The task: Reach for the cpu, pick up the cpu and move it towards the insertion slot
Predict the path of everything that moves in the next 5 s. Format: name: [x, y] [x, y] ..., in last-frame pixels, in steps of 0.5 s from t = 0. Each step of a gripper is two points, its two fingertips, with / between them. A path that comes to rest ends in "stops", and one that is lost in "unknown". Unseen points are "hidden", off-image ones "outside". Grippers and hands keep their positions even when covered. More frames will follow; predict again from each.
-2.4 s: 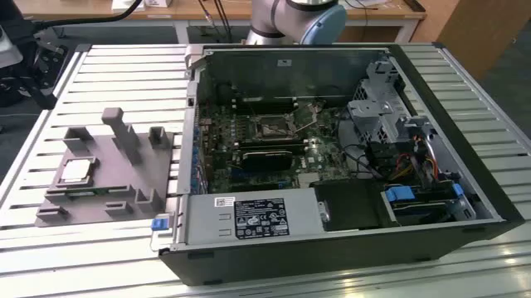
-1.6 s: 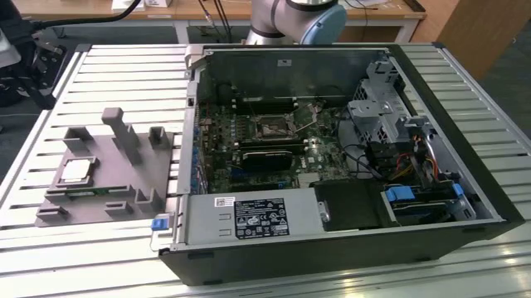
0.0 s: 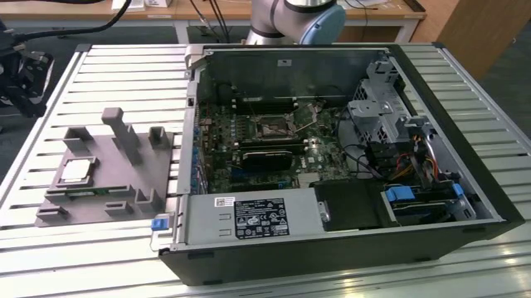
gripper: [40, 113]/[35, 113] [50, 117]/[30, 118] [54, 121]/[22, 123] [60, 124]/[18, 127] [62, 128]/[21, 131] [65, 132]/[24, 134] [70, 134]/[22, 137] [72, 138]/[25, 141] [74, 142]/[27, 145] [76, 146]/[30, 149] [79, 149]/[34, 152]

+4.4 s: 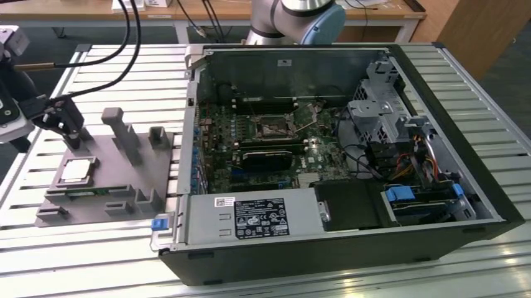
gripper: [76, 145]/[30, 148] [78, 149]/[33, 152] [81, 152]/[36, 154] [83, 154]/[39, 157] [85, 156]/[42, 159] [88, 159]/[45, 162] [90, 162]/[48, 165] [92, 165]/[51, 168] [93, 163]/[52, 166] [95, 166]/[54, 169] [96, 168]/[56, 171]

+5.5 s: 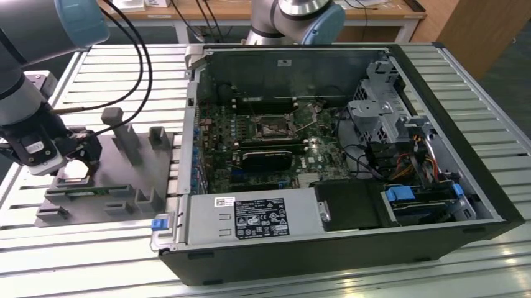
square silver CPU: [76, 170] [76, 170] [76, 170] [76, 170] [75, 169] [74, 168] [72, 165] [68, 160] [64, 156] [60, 152] [56, 148]
gripper: [95, 169]/[59, 171] [94, 169]/[59, 172] [93, 170]/[62, 172] [93, 170]/[62, 173] [91, 171]/[65, 173] [90, 170]/[65, 172] [87, 167]/[62, 169] [83, 162]/[58, 164] [80, 158]/[54, 160] [76, 154]/[50, 155] [72, 149]/[45, 151]

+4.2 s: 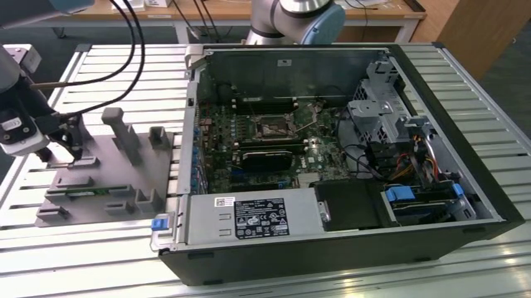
square silver CPU: [62, 154] [58, 150] [55, 146] [51, 143] [49, 141] [47, 139] [45, 137] [44, 135] [43, 134] stops
gripper: [78, 156]/[52, 158] [75, 152]/[48, 153] [71, 147]/[43, 149] [69, 145]/[41, 146] [67, 142]/[39, 144] [65, 140]/[37, 142] [64, 138]/[35, 140] [63, 137]/[33, 139] [61, 135]/[32, 137] stops

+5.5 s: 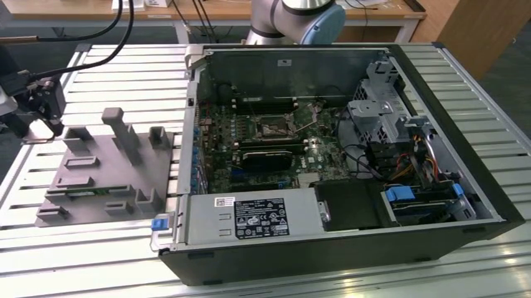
square silver CPU: [40, 131] [39, 130] [38, 129] [37, 128] [35, 126] [33, 124] [31, 122] [30, 120] [28, 118] [26, 116] [24, 114]
gripper: [59, 132]/[29, 133] [58, 131]/[28, 132] [57, 130]/[27, 132] [56, 128]/[26, 130] [55, 126]/[24, 128] [53, 124]/[23, 126] [52, 123]/[22, 125] [51, 122]/[20, 123] [50, 120]/[18, 121] [48, 118]/[16, 119] [46, 115]/[14, 116]

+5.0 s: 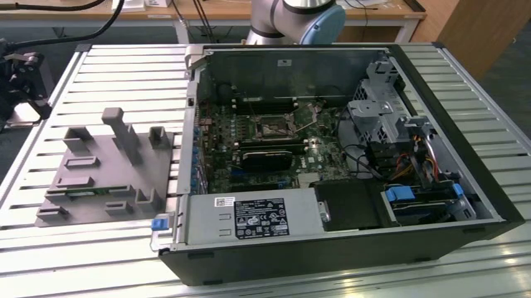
square silver CPU: [24, 114] [22, 111] [17, 107] [13, 102] [9, 97] [6, 91] [3, 84] [0, 78] [0, 74] [2, 72] [7, 70]
gripper: [46, 115]/[14, 116] [43, 111]/[10, 112] [40, 107]/[6, 108] [36, 103]/[2, 104] [33, 98]/outside [28, 93]/outside [22, 85]/outside [15, 77]/outside [12, 72]/outside [19, 72]/outside [30, 71]/outside

